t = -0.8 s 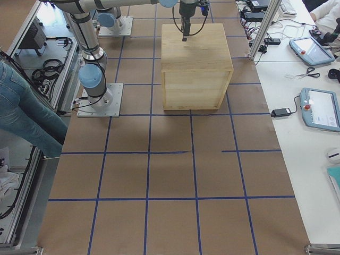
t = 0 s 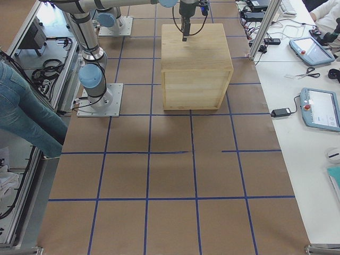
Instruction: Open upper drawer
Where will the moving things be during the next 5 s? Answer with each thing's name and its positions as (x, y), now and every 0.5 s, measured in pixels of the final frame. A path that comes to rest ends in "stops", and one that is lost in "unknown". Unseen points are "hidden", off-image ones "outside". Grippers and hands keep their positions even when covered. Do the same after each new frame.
wooden upper drawer: hidden hidden hidden hidden hidden hidden hidden (192, 38) (192, 33) (191, 28) (191, 26)

